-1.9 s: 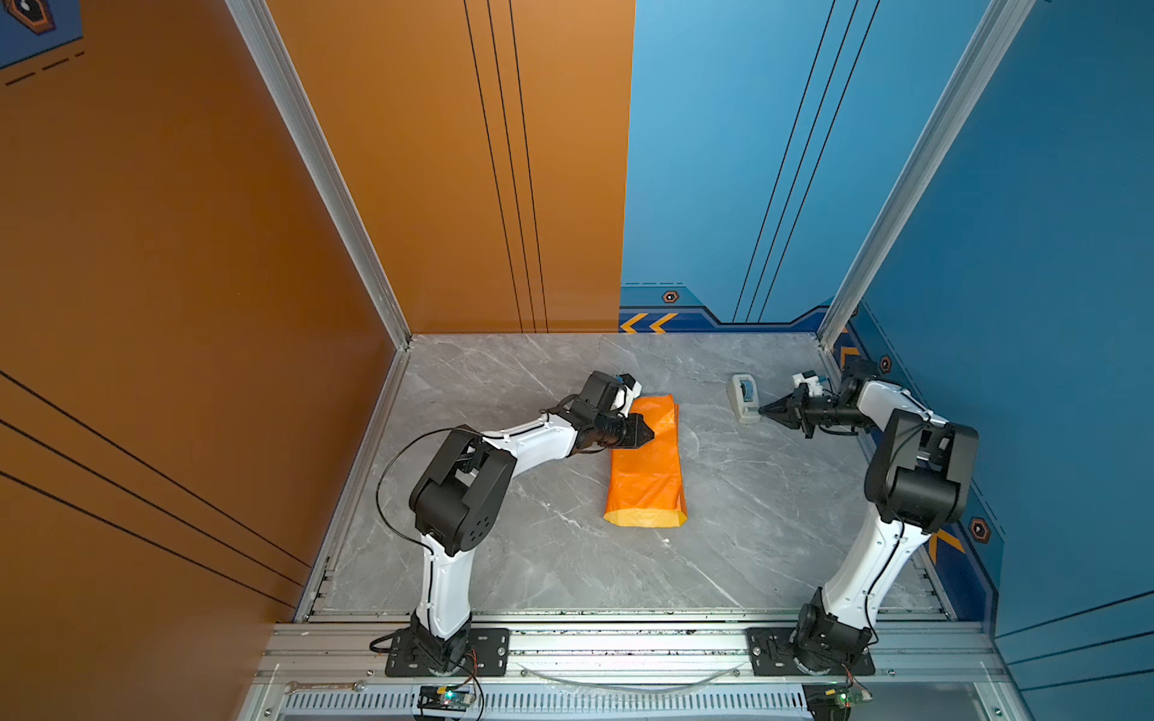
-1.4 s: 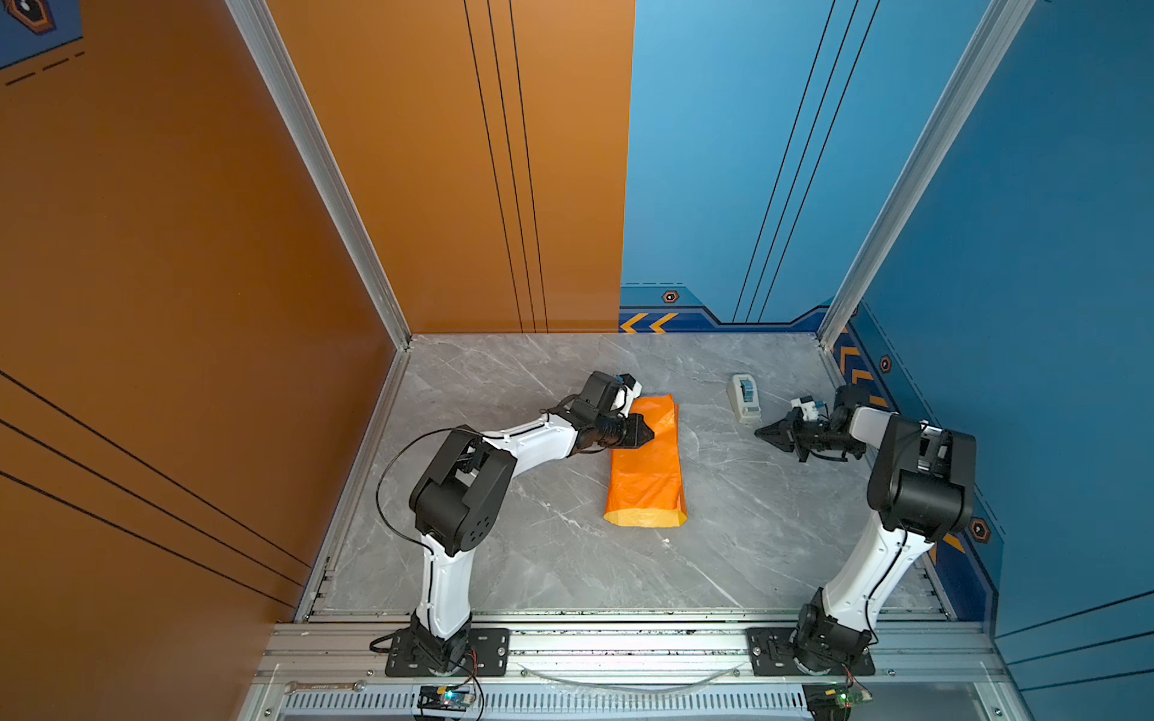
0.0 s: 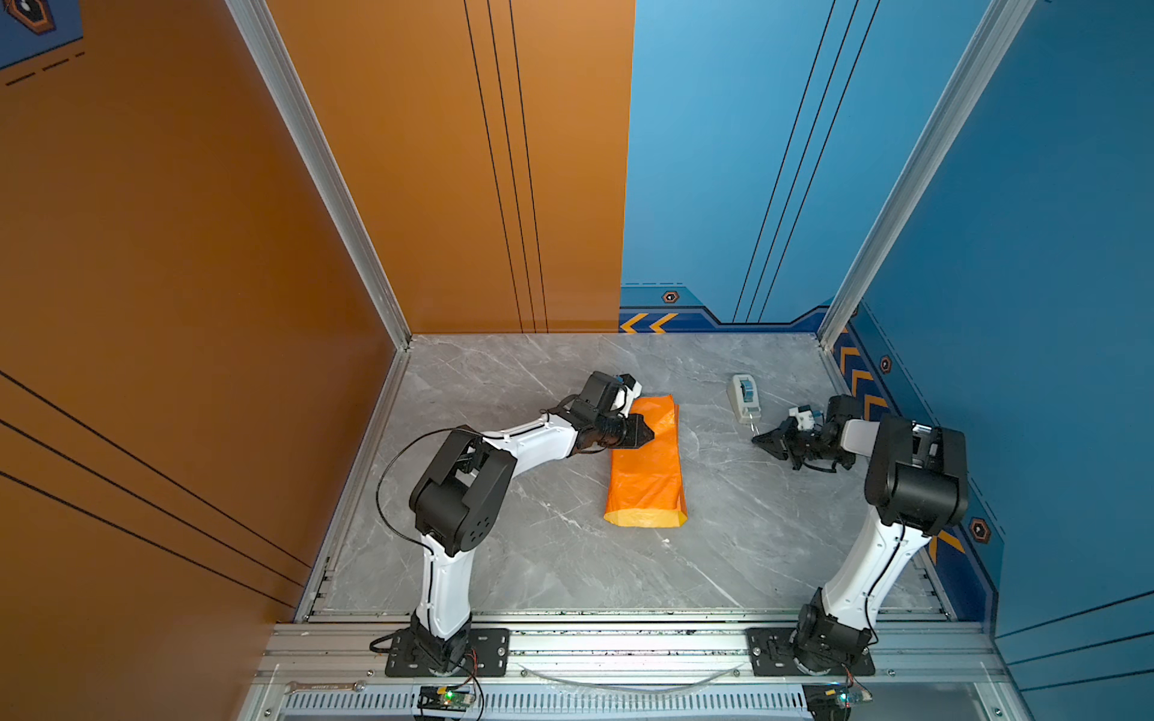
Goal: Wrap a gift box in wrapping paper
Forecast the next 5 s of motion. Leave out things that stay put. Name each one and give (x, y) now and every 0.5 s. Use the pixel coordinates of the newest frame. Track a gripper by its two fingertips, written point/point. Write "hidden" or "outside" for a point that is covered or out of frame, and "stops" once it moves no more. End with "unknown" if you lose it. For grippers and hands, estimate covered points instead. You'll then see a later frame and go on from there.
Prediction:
piece of clear tape: (752, 433) (751, 436) (748, 439) (742, 451) (740, 464) (729, 452) (695, 460) (683, 468) stops
robot's right gripper: (754, 441)/(754, 441) (746, 441)/(746, 441) (749, 442)/(749, 443) (760, 442)/(761, 442) (743, 468)/(743, 468) (738, 448)/(739, 448) (694, 457)/(694, 457) stops

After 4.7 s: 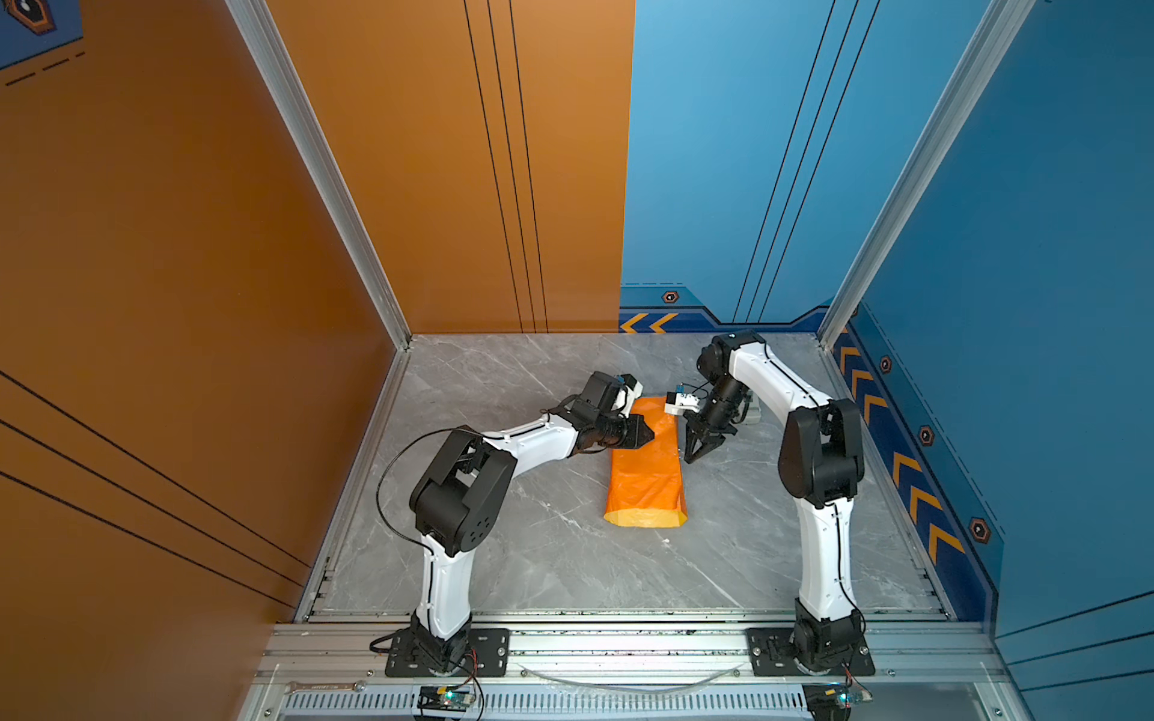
robot's right gripper: (688, 461)/(689, 461) (688, 465)/(689, 465) (686, 462)/(687, 462) (683, 461)/(688, 461) (680, 458)/(690, 458) (680, 457)/(693, 457) (686, 455)/(702, 454) (703, 441)/(717, 443) (684, 443)/(698, 452) stops

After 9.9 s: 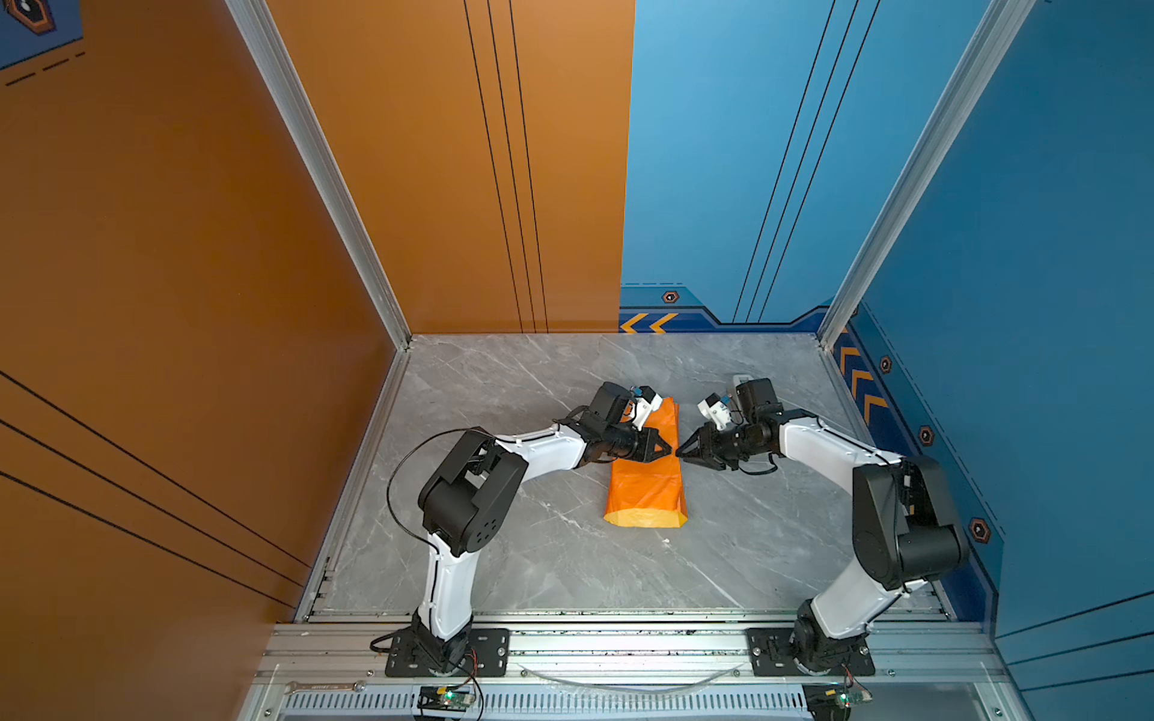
robot's left gripper: (669, 451)/(670, 451) (667, 450)/(669, 450) (667, 450)/(668, 450) (667, 450)/(669, 450) (673, 451)/(675, 451) (670, 447)/(674, 448) (648, 435)/(652, 435) (636, 435)/(642, 435) (599, 440)/(611, 438) (602, 446)/(617, 441) (610, 450)/(622, 446)
robot's right gripper: (677, 453)/(684, 458) (668, 451)/(676, 458) (692, 444)/(701, 455) (676, 464)/(678, 466) (677, 461)/(687, 468) (673, 438)/(689, 445) (667, 452)/(674, 455) (670, 444)/(687, 453) (655, 440)/(676, 446) (661, 444)/(682, 451) (663, 445)/(682, 452)

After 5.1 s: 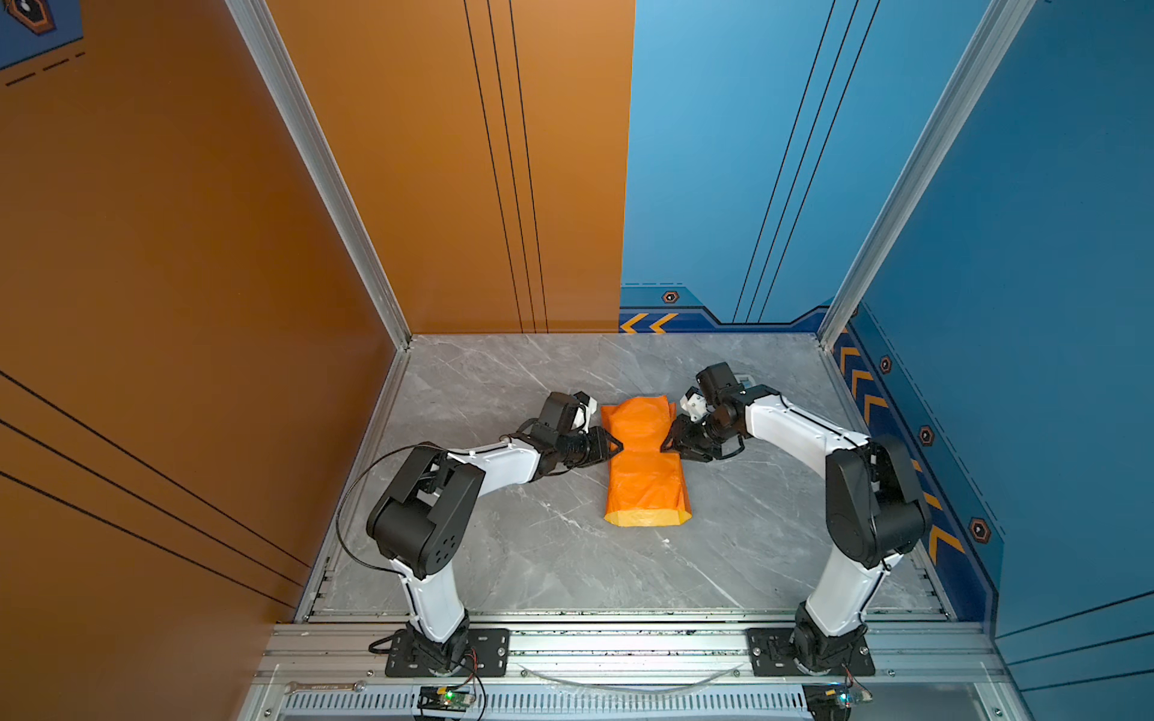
robot's left gripper: (611, 451)/(622, 447) (606, 430)/(623, 429) (637, 441)/(657, 467) (628, 446)/(643, 474) (628, 448)/(640, 472) (628, 447)/(644, 473) (624, 431)/(642, 455) (634, 444)/(649, 471) stops
robot's right gripper: (662, 449)/(677, 455) (664, 433)/(684, 441) (702, 475)/(725, 484) (695, 484)/(718, 489) (668, 474)/(693, 474) (661, 473)/(684, 474) (673, 475)/(691, 478) (674, 482)/(685, 483) (676, 476)/(693, 478) (673, 474)/(685, 474) (673, 475)/(681, 475)

